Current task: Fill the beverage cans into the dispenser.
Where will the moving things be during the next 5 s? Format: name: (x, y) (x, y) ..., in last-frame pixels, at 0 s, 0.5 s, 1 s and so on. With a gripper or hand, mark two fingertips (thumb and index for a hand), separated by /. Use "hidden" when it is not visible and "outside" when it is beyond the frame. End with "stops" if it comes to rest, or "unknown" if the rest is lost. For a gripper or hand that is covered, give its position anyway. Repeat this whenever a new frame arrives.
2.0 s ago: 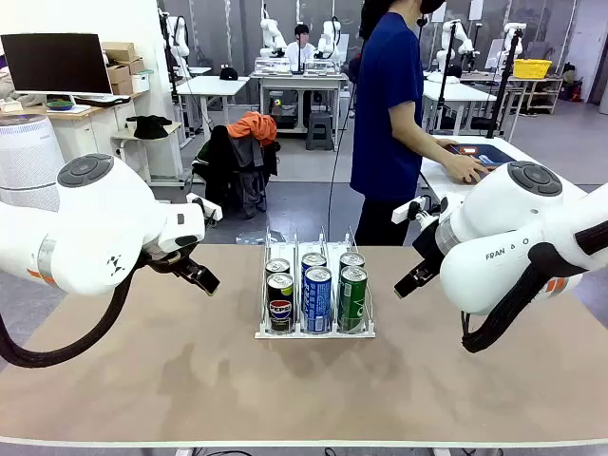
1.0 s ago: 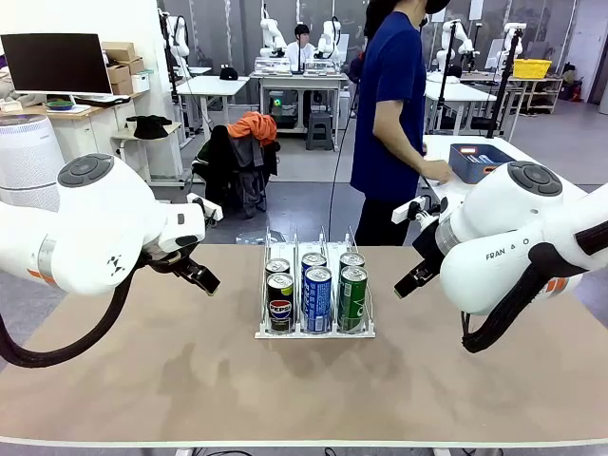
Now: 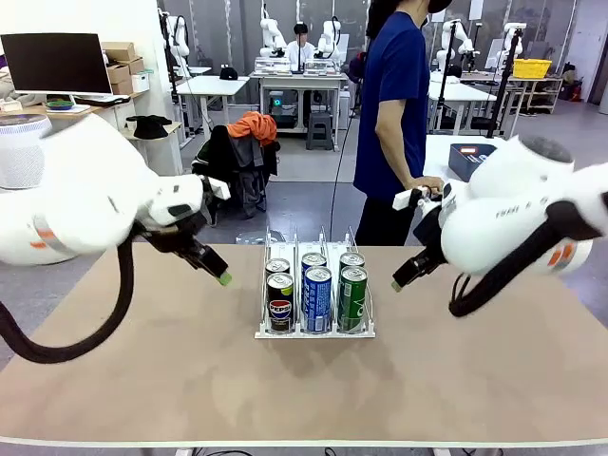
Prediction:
hand on the left: (441, 183)/(439, 191) (440, 183)/(437, 192) (438, 185)/(436, 194) (409, 210)/(403, 220) (409, 210)/(404, 220) (409, 210)/(404, 220) (409, 209)/(403, 220) (408, 209)/(402, 220) (408, 210)/(402, 220) (432, 195)/(429, 206) (488, 161)/(493, 172)
robot's left gripper: (225, 282)/(200, 266) (201, 243)/(184, 227) (187, 197)/(170, 177) (183, 181)/(163, 159) (190, 169)/(168, 149) (203, 125)/(179, 108) (206, 118)/(182, 101) stops
robot's right gripper: (430, 267)/(401, 283) (440, 223)/(411, 237) (446, 166)/(416, 180) (446, 153)/(416, 167) (448, 149)/(418, 162) (461, 110)/(428, 118) (465, 90)/(431, 98) stops

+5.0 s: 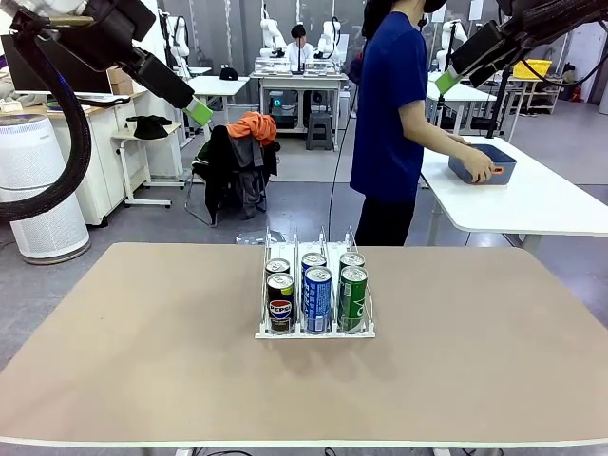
blue-gray plastic basket: (482, 163) (485, 129) (476, 112) (461, 114) (429, 123) (360, 137) (305, 142) (288, 150) (288, 157) (297, 160) (305, 169)
green and white Chilsung Cider can: hidden hidden hidden hidden (427, 122) hidden hidden hidden (291, 150) (301, 153) (313, 159)
hand on the left: (488, 161)/(493, 172) (496, 126)/(500, 137) (486, 107)/(491, 118) (454, 105)/(458, 117) (399, 109)/(403, 125) (313, 115)/(315, 132) (256, 117)/(244, 131) (237, 128)/(227, 140) (236, 136)/(227, 147) (245, 141)/(236, 151) (254, 151)/(244, 158)
hand on the right: (464, 143)/(471, 143) (463, 111)/(472, 111) (450, 96)/(462, 93) (456, 93)/(468, 95) (448, 105)/(459, 107) (398, 118)/(411, 123) (361, 121)/(367, 134) (344, 131)/(350, 143) (344, 137)/(351, 149) (341, 135)/(346, 145) (324, 141)/(326, 151)

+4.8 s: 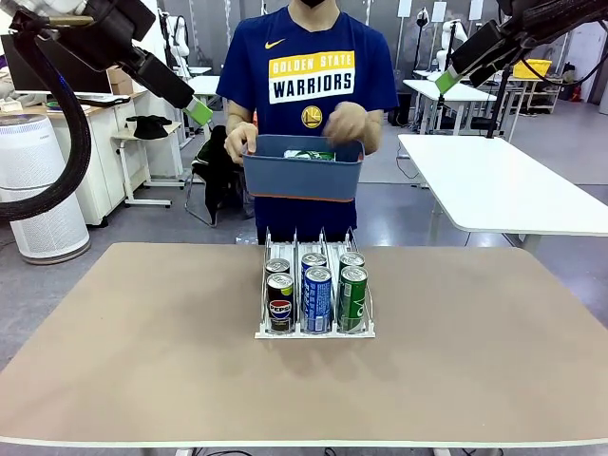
blue-gray plastic basket: (303, 168) (308, 169) (308, 163) (310, 163) (312, 163) (310, 162) (306, 161) (287, 162) (287, 162) (291, 160) (295, 160)
green and white Chilsung Cider can: (310, 159) (318, 159) (321, 121) (328, 122) (334, 123) (356, 108) (383, 89) (404, 104) (409, 111) (410, 116) (412, 121)
hand on the left: (252, 150)/(242, 158) (257, 153)/(246, 160) (257, 145)/(246, 153) (259, 145)/(249, 153) (261, 145)/(251, 154) (259, 146)/(249, 153) (257, 147)/(245, 152) (236, 146)/(225, 153) (234, 146)/(225, 153) (238, 145)/(229, 153) (241, 144)/(232, 153)
hand on the right: (328, 134)/(332, 142) (318, 152)/(317, 163) (327, 111)/(313, 131) (338, 106)/(326, 124) (349, 100)/(339, 117) (360, 96)/(357, 113) (370, 92)/(375, 108) (380, 102)/(393, 124) (382, 109)/(398, 132) (383, 115)/(399, 137) (384, 120)/(401, 142)

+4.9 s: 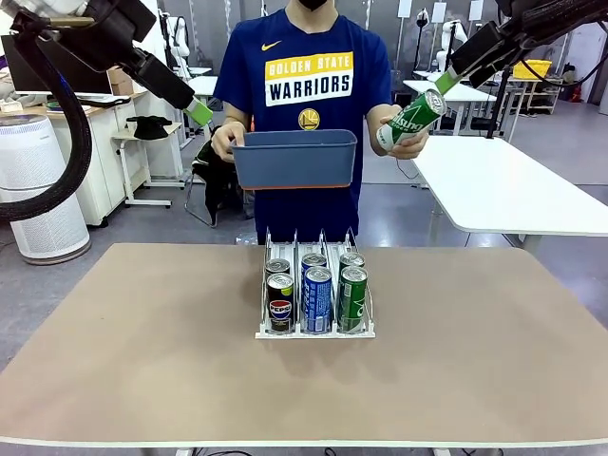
blue-gray plastic basket: (295, 160) (297, 160) (299, 160) (302, 161) (303, 162) (302, 164) stops
green and white Chilsung Cider can: (411, 121) (414, 121) (417, 122) (419, 121) (421, 121) (423, 122) (425, 123) stops
hand on the right: (384, 120)/(401, 142) (386, 120)/(403, 142) (388, 121)/(406, 142) (390, 121)/(408, 142) (393, 120)/(411, 141) (395, 121)/(413, 142) (396, 122)/(415, 143) (399, 122)/(418, 142) (401, 122)/(420, 142) (401, 122)/(420, 142) (400, 113)/(442, 146)
robot's right gripper: (465, 89)/(432, 97) (470, 89)/(437, 95) (471, 94)/(441, 101) (461, 101)/(432, 105) (454, 106)/(426, 111) (442, 113)/(415, 118) (438, 116)/(419, 120) (434, 117)/(431, 118) (441, 116)/(424, 118) stops

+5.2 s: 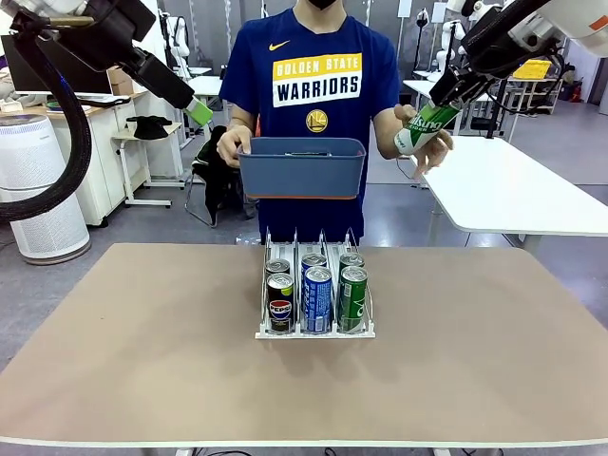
green and white Chilsung Cider can: (427, 125) (427, 127) (427, 128) (428, 138) (438, 184) (435, 223) (428, 260) (414, 282) (393, 289) (376, 293) (364, 291)
hand on the right: (399, 110)/(451, 147) (399, 118)/(443, 159) (398, 126)/(434, 171) (391, 134)/(419, 177) (357, 138)/(375, 162) (350, 138)/(366, 158) stops
robot's right gripper: (441, 117)/(423, 120) (441, 117)/(423, 120) (441, 117)/(423, 120) (441, 125)/(422, 128) (452, 173)/(429, 177) (440, 246)/(421, 253) (439, 251)/(421, 256) (421, 275)/(408, 281) (402, 275)/(387, 287) (388, 277)/(373, 290) (377, 273)/(362, 285)

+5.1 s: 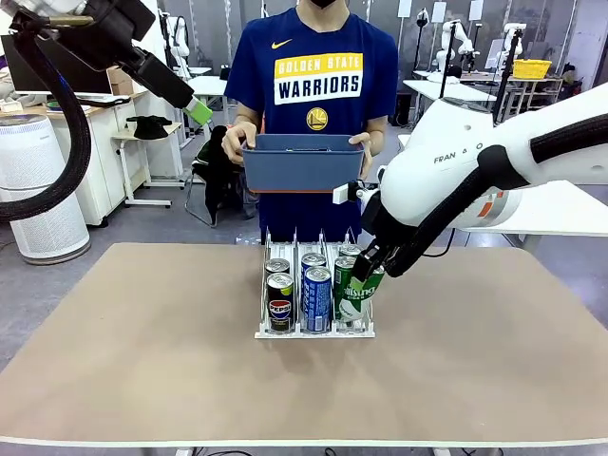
robot's right gripper: (375, 272)/(360, 284) (370, 271)/(357, 284) (372, 276)/(357, 292) (374, 261)/(356, 280) (382, 239)/(359, 260) (382, 243)/(359, 264) (391, 194)/(375, 215) (421, 109)/(403, 124) (431, 84)/(414, 93) (442, 83)/(425, 90) (442, 82)/(425, 89)

